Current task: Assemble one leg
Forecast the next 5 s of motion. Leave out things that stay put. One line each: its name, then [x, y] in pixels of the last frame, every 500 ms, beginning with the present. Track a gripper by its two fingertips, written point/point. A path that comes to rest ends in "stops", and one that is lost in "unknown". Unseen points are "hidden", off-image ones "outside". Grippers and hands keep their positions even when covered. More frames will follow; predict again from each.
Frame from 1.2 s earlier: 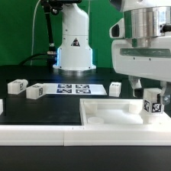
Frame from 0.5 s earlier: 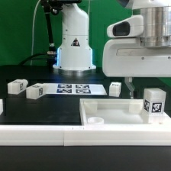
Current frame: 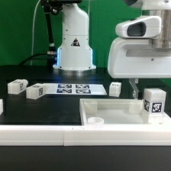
gripper: [141, 99]/outside [146, 99]/[167, 98] [146, 99]/[161, 99] [146, 99]/[161, 100] [149, 99]/[162, 101] [151, 98]/[160, 101] [143, 98]/[169, 103] [140, 98]/outside [139, 100]/outside [144, 101]/[168, 99] [148, 101]/[162, 100]

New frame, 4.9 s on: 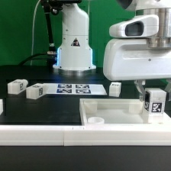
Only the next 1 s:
white table leg with tags: [155, 107] [150, 106] [146, 106]
white square tabletop: [124, 114] [122, 113] [119, 112]
gripper: [148, 101]/[162, 100] [146, 100]/[161, 101] [139, 100]/[155, 101]

